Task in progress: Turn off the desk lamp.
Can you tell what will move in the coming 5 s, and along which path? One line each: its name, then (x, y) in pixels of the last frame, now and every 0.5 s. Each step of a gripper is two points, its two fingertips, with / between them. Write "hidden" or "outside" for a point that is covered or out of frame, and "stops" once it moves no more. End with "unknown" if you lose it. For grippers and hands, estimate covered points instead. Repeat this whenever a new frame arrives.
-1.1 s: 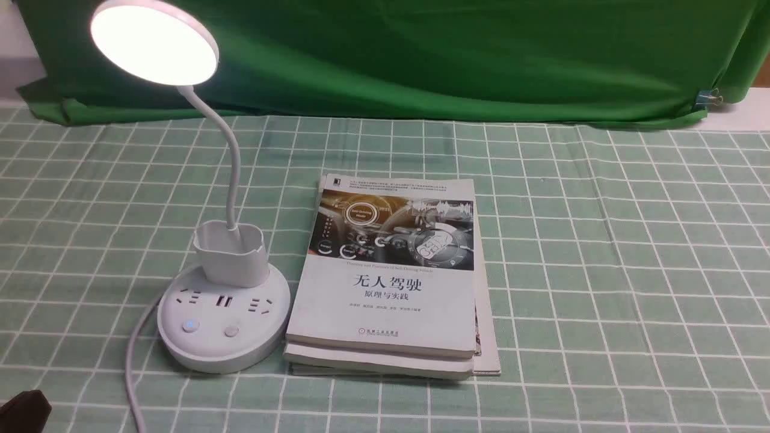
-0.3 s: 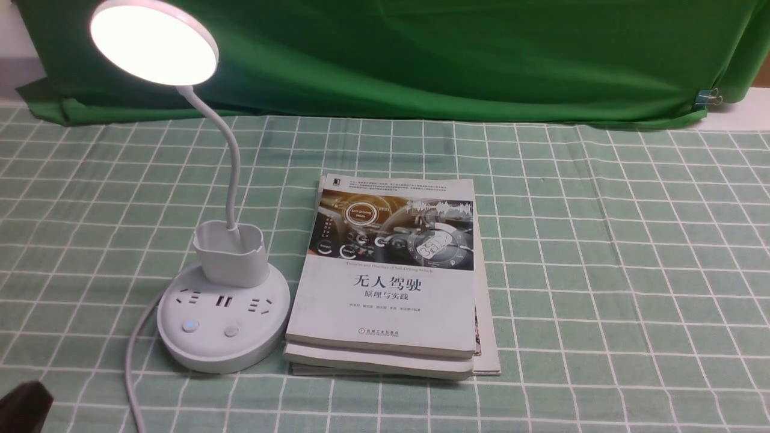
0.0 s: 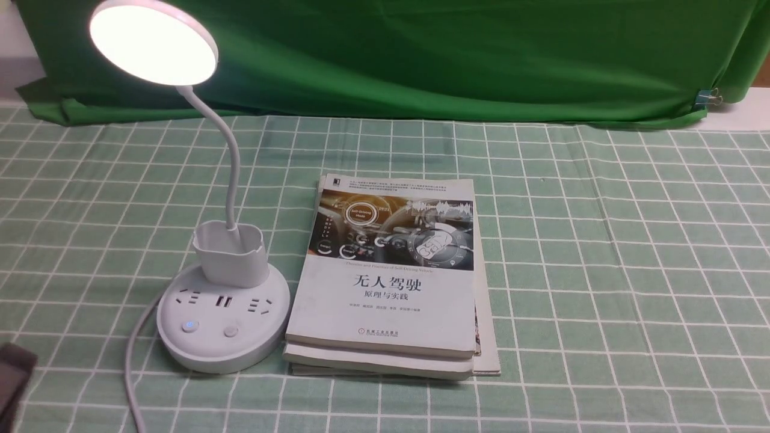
robot's left gripper: (2, 359)/(2, 359) (61, 340)/(61, 340) (149, 354)/(149, 354) (222, 328)/(222, 328) (231, 335)/(231, 335) (235, 337)/(235, 337) (238, 310)/(238, 310) (241, 338)/(241, 338) (234, 301)/(234, 301) (154, 286)/(154, 286) (88, 330)/(88, 330)

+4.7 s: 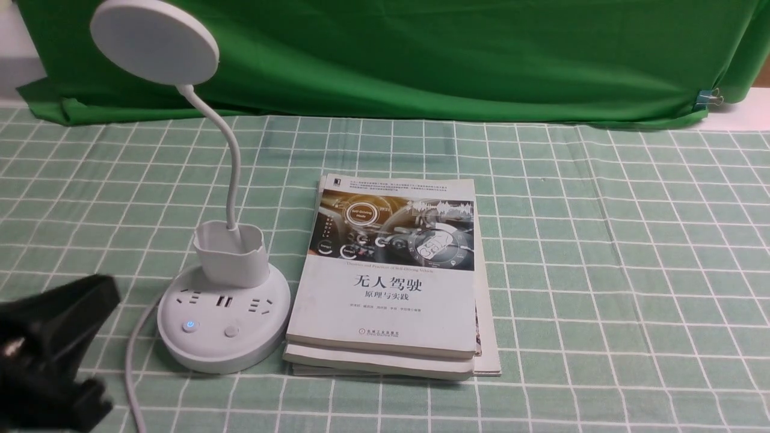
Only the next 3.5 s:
robot's left gripper: (104, 293)/(104, 293) (96, 349)/(96, 349) (100, 374)/(100, 374) outside (10, 413)/(10, 413) stops

